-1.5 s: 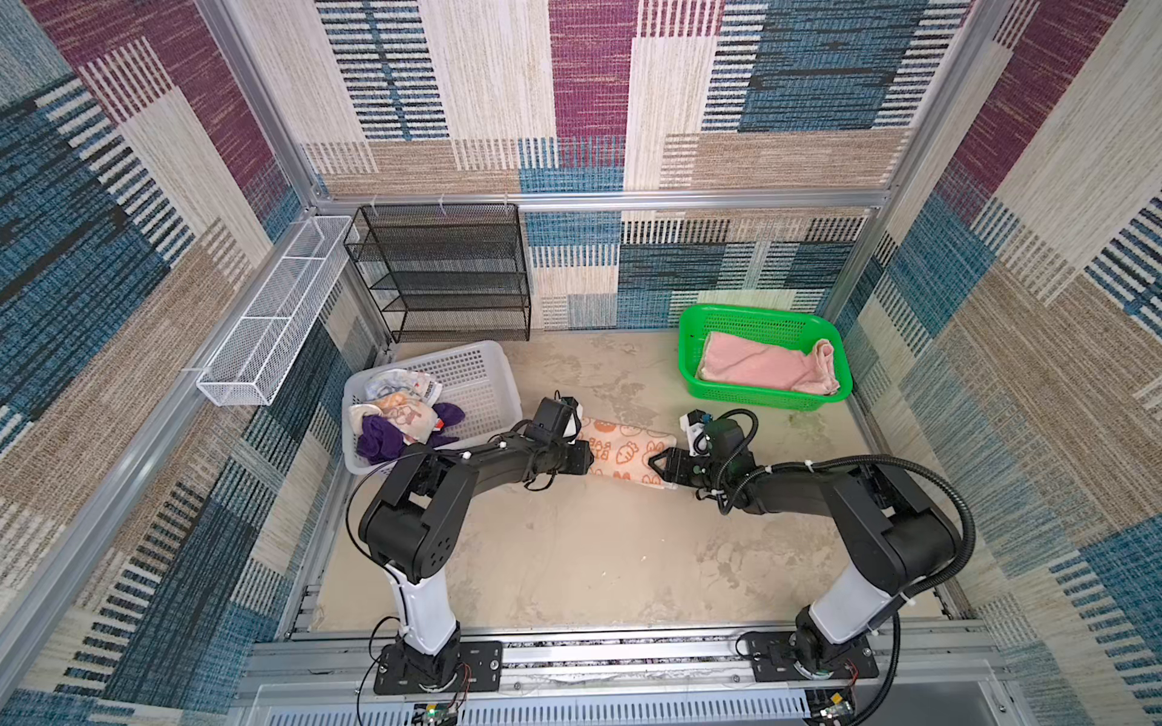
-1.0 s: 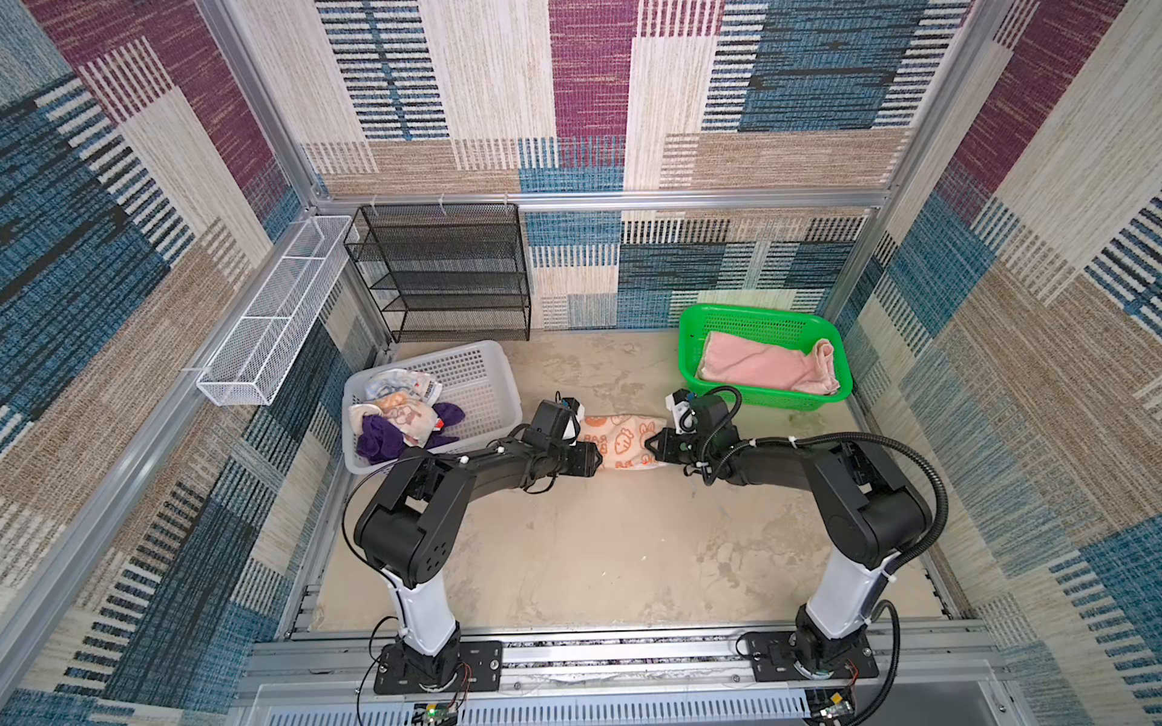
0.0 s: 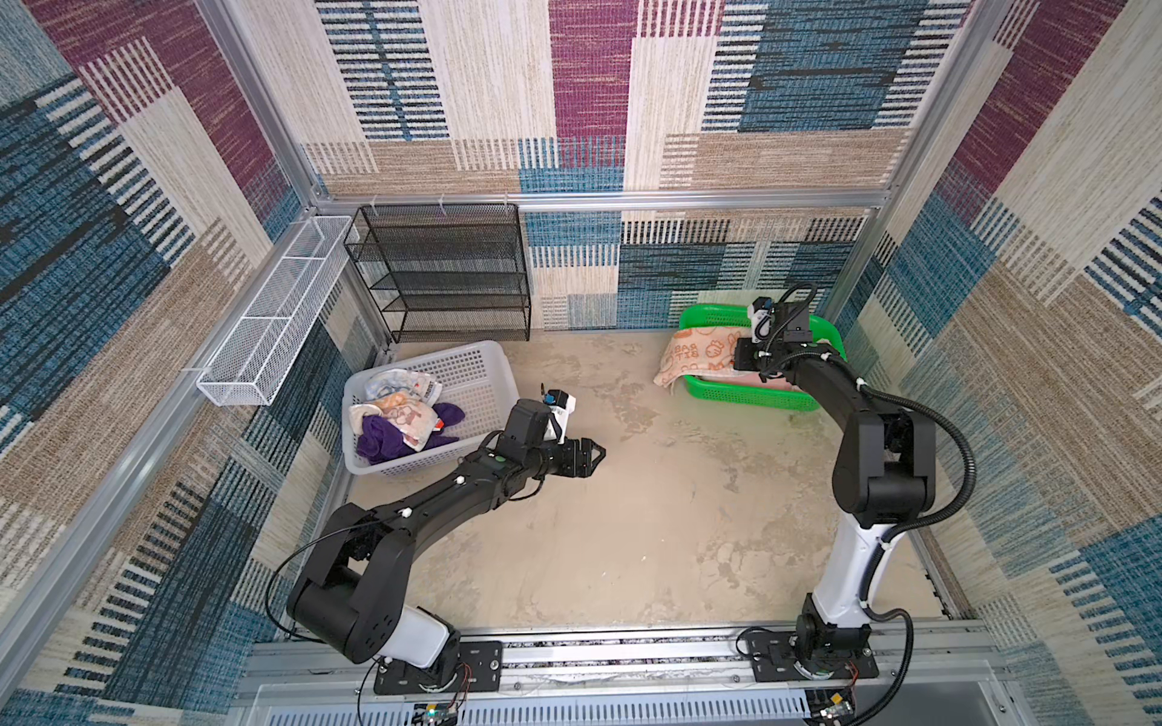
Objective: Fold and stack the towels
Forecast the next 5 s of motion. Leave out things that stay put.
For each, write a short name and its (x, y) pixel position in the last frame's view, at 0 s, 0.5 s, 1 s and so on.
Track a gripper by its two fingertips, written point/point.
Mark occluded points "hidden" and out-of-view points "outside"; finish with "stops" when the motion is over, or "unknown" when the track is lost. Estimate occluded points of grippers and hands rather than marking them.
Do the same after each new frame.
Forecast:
orange patterned towel: (704, 356) (722, 361) (739, 366) stops
robot's left gripper: (576, 450)/(605, 453) (575, 451)/(604, 454) (573, 452)/(603, 454) (574, 451)/(604, 454) (547, 412)/(583, 413) (450, 398)/(493, 388) (443, 413)/(483, 404) (449, 422)/(487, 413) (444, 418)/(481, 409) (387, 428)/(429, 416) (389, 457)/(404, 450)
robot's right gripper: (736, 352)/(738, 352) (775, 372)/(778, 372) (780, 363)/(818, 368) (738, 366)/(782, 369) (695, 401)/(736, 400) (665, 419)/(705, 415) (658, 419)/(697, 415) (656, 415)/(696, 411) (655, 417)/(695, 413) (652, 423)/(690, 418) (648, 426)/(686, 421)

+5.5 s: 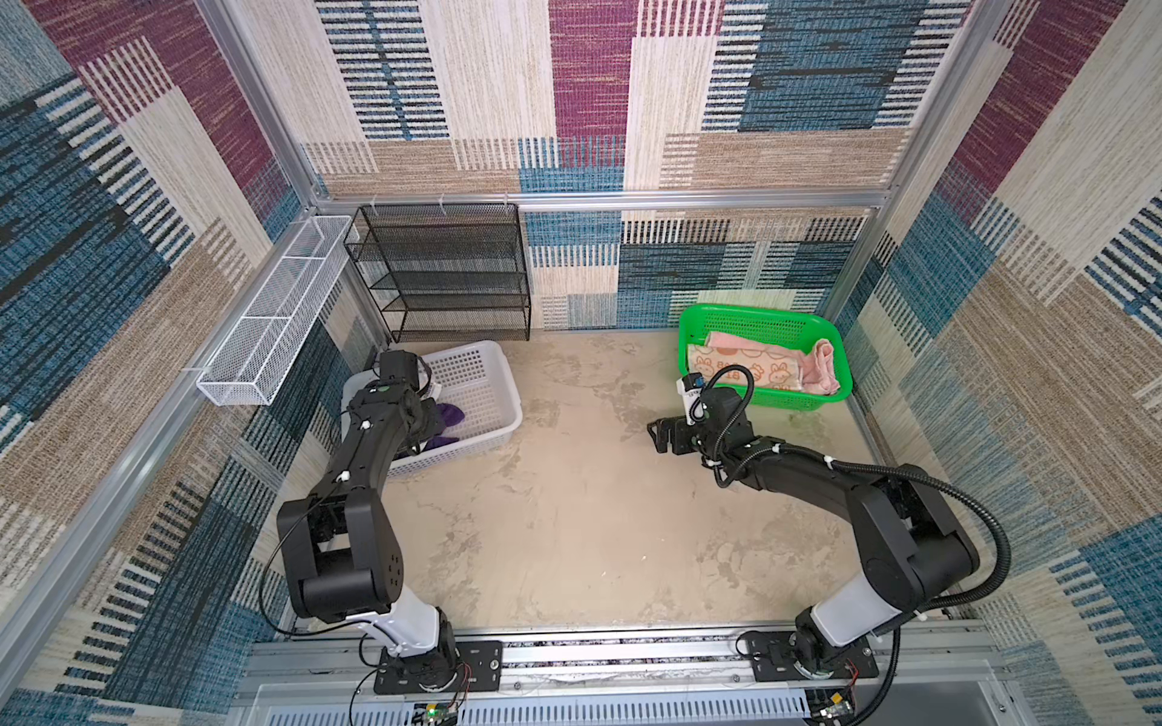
purple towel: (403, 434) (403, 434) (403, 434) (406, 434) (409, 434) (411, 433) (416, 431) (426, 430) (432, 429) stops
cream towel with lettering: (403, 405) (405, 407) (407, 408) (407, 408) (407, 407) (409, 402) (424, 404) (456, 413) stops
robot's left gripper: (421, 433)/(422, 433) (445, 394)/(446, 394) (413, 402)/(435, 392) (376, 450)/(415, 425) (370, 444)/(392, 425) (387, 428)/(389, 426) (418, 384)/(420, 382) (439, 418)/(449, 408) (447, 430)/(465, 415) (442, 427)/(460, 413) (452, 412)/(454, 411)

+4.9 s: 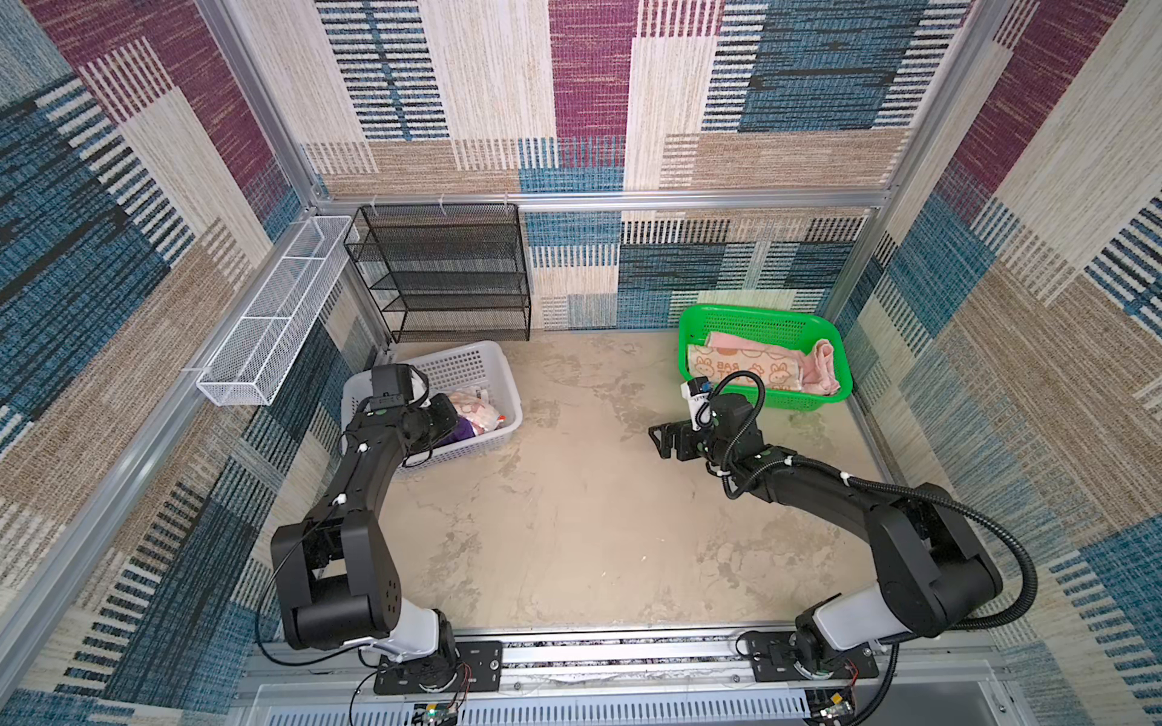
purple towel: (436, 427) (451, 398) (456, 410) (458, 418) (459, 418) (461, 397) (502, 377) (576, 390) (614, 442) (615, 453) (611, 459)
robot's left gripper: (454, 420)/(456, 418) (433, 348)/(435, 347) (436, 375)/(438, 373) (446, 411)/(456, 403) (455, 415)/(457, 413) (451, 354)/(452, 353) (477, 308)/(479, 307) (581, 330)/(582, 330) (619, 411)/(621, 411) (569, 449)/(572, 450) (537, 451)/(571, 454)
robot's right gripper: (650, 431)/(686, 424) (650, 432)/(686, 425) (649, 434)/(686, 427) (649, 434)/(686, 427) (650, 433)/(686, 426) (650, 433)/(687, 426) (653, 427)/(691, 421) (679, 409)/(723, 407) (684, 417)/(729, 413) (673, 435)/(715, 429) (655, 454)/(689, 446)

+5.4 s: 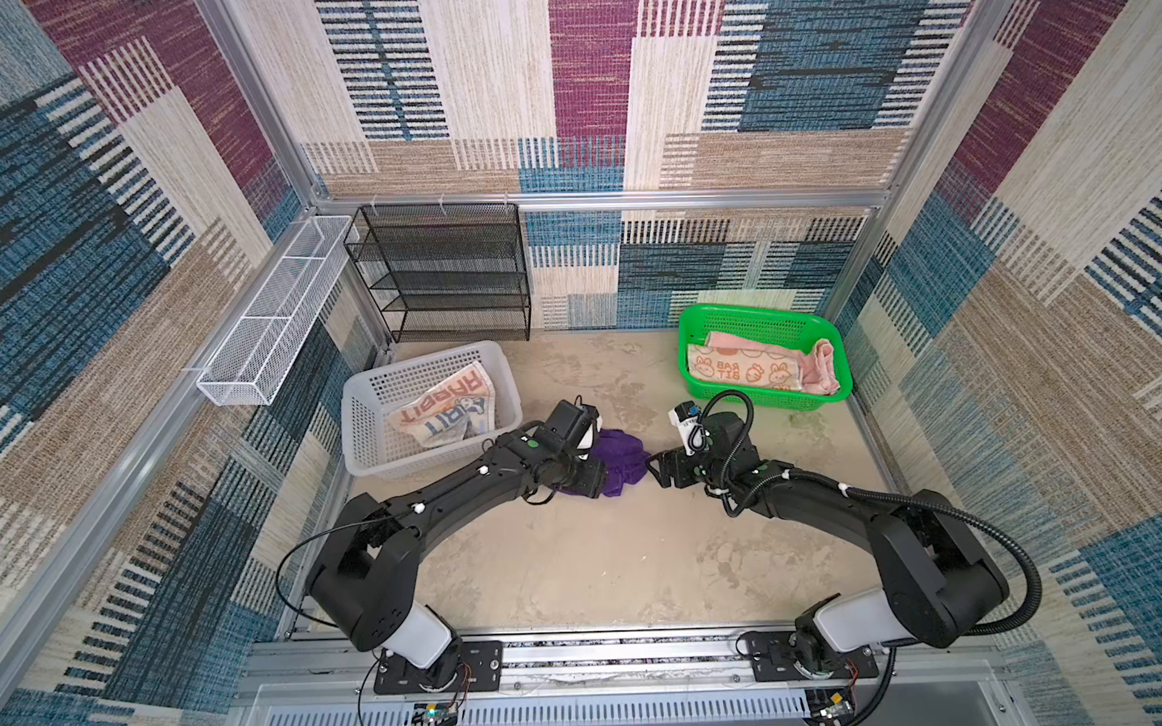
purple towel: (608, 463) (595, 458) (585, 456) (590, 457) (600, 454) (600, 448) (595, 447) stops
robot's left gripper: (580, 474)/(607, 482) (614, 481)/(636, 495) (613, 478)/(629, 489) (614, 478)/(616, 479) (621, 417)/(622, 418) (597, 393)/(599, 394) (594, 395)/(596, 397) (591, 390)/(592, 391) (586, 387)/(587, 388) stops
robot's right gripper: (646, 462)/(676, 453) (661, 443)/(701, 437) (666, 448)/(706, 444) (667, 451)/(708, 446) (668, 437)/(709, 429) (657, 431)/(693, 406) (633, 460)/(656, 435) (634, 479)/(654, 463) (630, 475)/(652, 462) (620, 472)/(640, 459) (632, 462)/(632, 461)

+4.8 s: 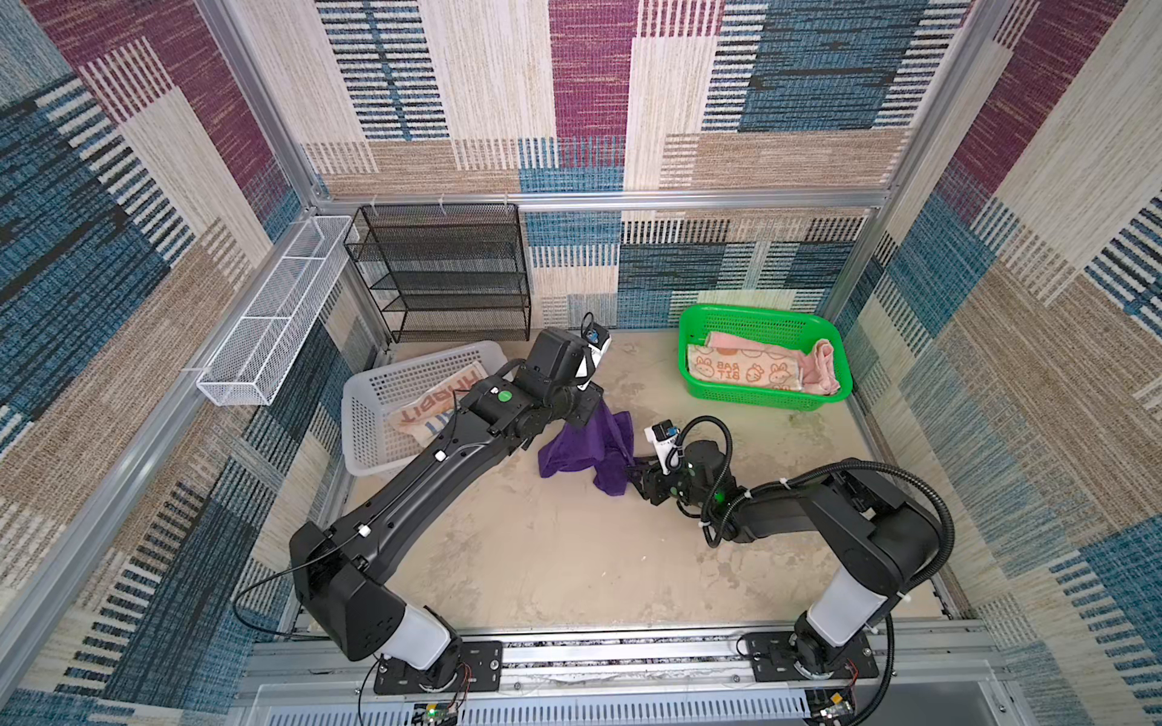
purple towel: (592, 445) (592, 435) (616, 388) (640, 330) (638, 336) (630, 383) (618, 425) (605, 423) (604, 428) (608, 445) (614, 463)
robot's left gripper: (584, 386)/(585, 387) (577, 383)/(579, 384) (557, 317)/(559, 317) (559, 236)/(561, 237) (542, 269)/(544, 270) (511, 323)/(513, 325) (521, 308)/(523, 309) (524, 314)/(526, 315) (530, 332)/(532, 332) (538, 377)/(540, 377) (559, 444)/(560, 444)
robot's right gripper: (624, 470)/(639, 462) (633, 434)/(635, 434) (688, 334)/(689, 333) (726, 227)/(728, 226) (756, 242)/(757, 241) (778, 277)/(779, 276) (722, 287)/(723, 287) (671, 304)/(672, 303) (661, 323)/(662, 323) (674, 360)/(675, 360) (693, 427)/(694, 426)

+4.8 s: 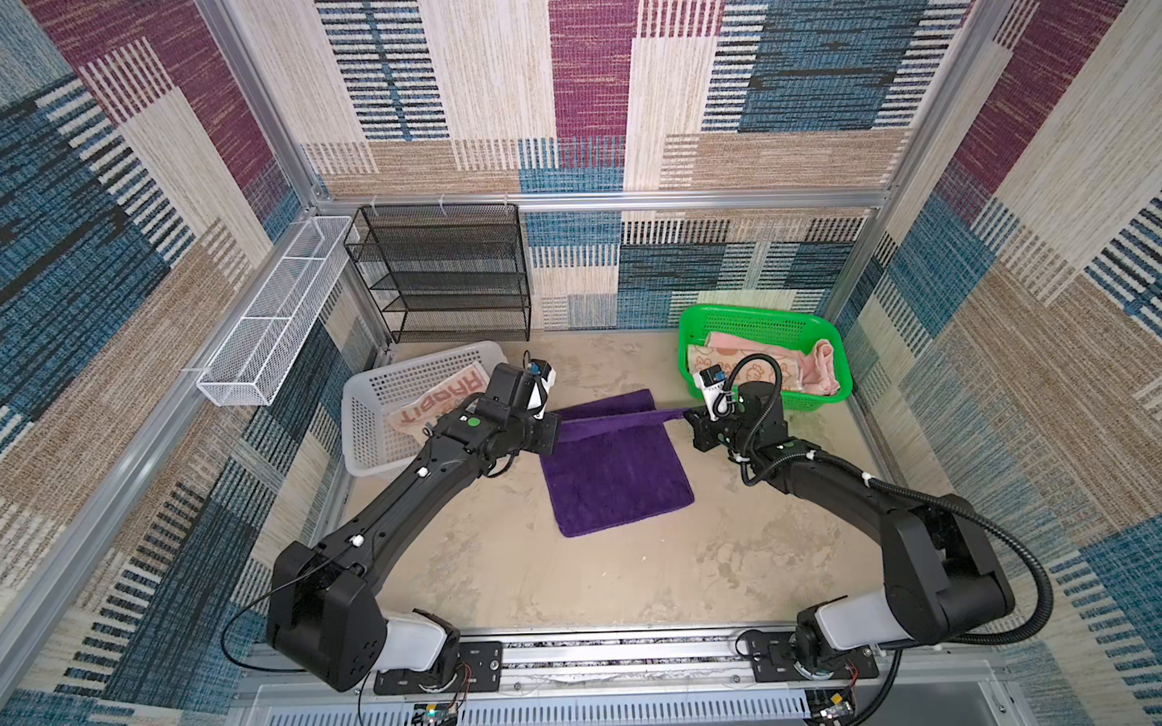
robot's left gripper: (551, 428)/(553, 429) (560, 466)/(562, 466) (560, 485)/(561, 485) (558, 516)/(565, 517) (536, 497)/(571, 505) (531, 454)/(566, 455) (528, 433)/(560, 430) (531, 434)/(561, 430) (544, 426)/(559, 424) (555, 423)/(556, 423) (550, 406)/(552, 406)
robot's right gripper: (686, 412)/(687, 412) (695, 453)/(696, 452) (689, 490)/(690, 490) (681, 508)/(694, 508) (687, 471)/(712, 473) (671, 421)/(695, 423) (655, 405)/(676, 406) (650, 401)/(669, 402) (652, 403)/(660, 403) (656, 403)/(657, 403) (674, 387)/(676, 387)

